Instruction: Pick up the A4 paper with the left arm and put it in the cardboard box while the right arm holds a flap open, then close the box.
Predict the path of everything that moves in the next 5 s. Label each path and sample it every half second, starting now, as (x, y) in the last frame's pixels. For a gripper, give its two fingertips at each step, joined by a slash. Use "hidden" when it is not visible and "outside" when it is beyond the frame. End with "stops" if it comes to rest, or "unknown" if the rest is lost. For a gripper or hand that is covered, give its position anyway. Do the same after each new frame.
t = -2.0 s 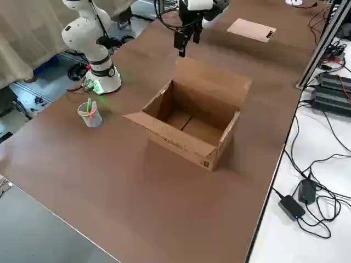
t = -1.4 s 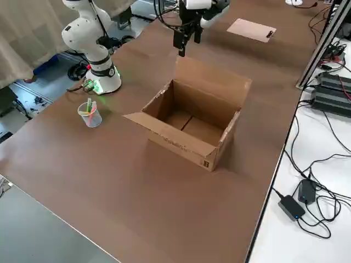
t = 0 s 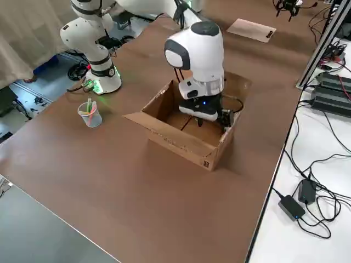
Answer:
cardboard box: (190, 116) (190, 116) (189, 115) (188, 114) (188, 113) (190, 107) (200, 88) (211, 68) (219, 53) (224, 45) (228, 40)
left gripper: (225, 130)/(200, 126) (226, 142)/(202, 135) (222, 145)/(206, 140) (219, 147)/(210, 144) (216, 149)/(213, 147) (218, 142)/(216, 140) (229, 113)/(226, 112) (239, 85)/(237, 83) (246, 64)/(244, 63) (249, 56)/(246, 55) (251, 51)/(248, 50)
right gripper: (276, 16)/(289, 21) (271, 28)/(284, 33) (270, 30)/(280, 34) (268, 32)/(277, 36) (266, 34)/(273, 37) (268, 37)/(270, 38) (269, 36)/(271, 37) (269, 36)/(272, 37) (270, 36)/(272, 37) outside outside

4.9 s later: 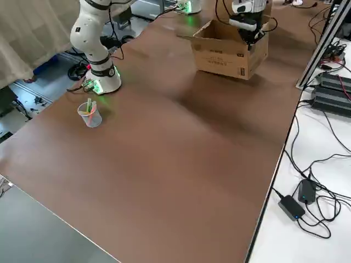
left gripper: (251, 50)/(248, 49) (251, 55)/(249, 54) (251, 61)/(249, 60) (254, 60)/(246, 58) (257, 58)/(243, 53) (253, 55)/(240, 49) (237, 50)/(238, 46) (220, 45)/(236, 42) (208, 45)/(232, 41) (203, 51)/(223, 44) (198, 57)/(215, 46)

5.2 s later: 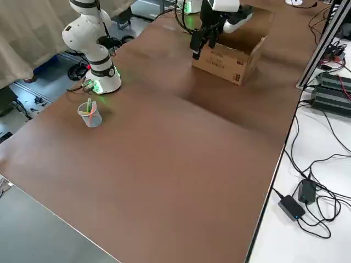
white A4 paper: hidden hidden (250, 14) (247, 20) (244, 25) (241, 29) (239, 32) hidden hidden hidden hidden
left gripper: (196, 59)/(212, 48) (196, 59)/(212, 48) (196, 59)/(212, 48) (196, 59)/(212, 48) (196, 59)/(212, 48) (196, 59)/(212, 48) (196, 59)/(212, 48) (196, 59)/(212, 48) (196, 59)/(212, 48) (195, 60)/(207, 51) (192, 61)/(199, 56)
right gripper: outside outside (261, 13)/(267, 13) (257, 19)/(262, 19) (252, 25)/(257, 25) (249, 29)/(254, 29) (247, 32)/(252, 32) (245, 34)/(252, 34) (243, 36)/(252, 36) outside outside

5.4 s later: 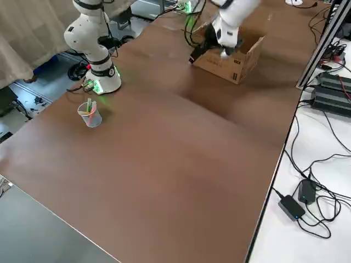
cardboard box: (228, 43) (228, 45) (227, 46) (227, 48) (227, 49) stops
left gripper: (191, 62)/(192, 60) (197, 60)/(199, 58) (204, 58)/(205, 56) (210, 56)/(212, 54) (213, 48)/(215, 46) (217, 43)/(218, 41) (220, 38)/(221, 36) (220, 39)/(222, 37) (222, 38)/(223, 36) (224, 35)/(225, 33) (226, 32)/(227, 30)

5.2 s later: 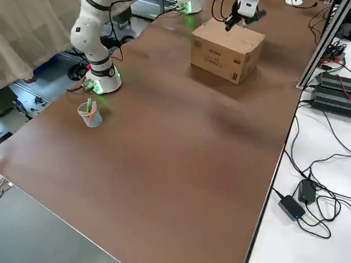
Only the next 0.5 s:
left gripper: (227, 31)/(228, 28) (219, 44)/(227, 40)

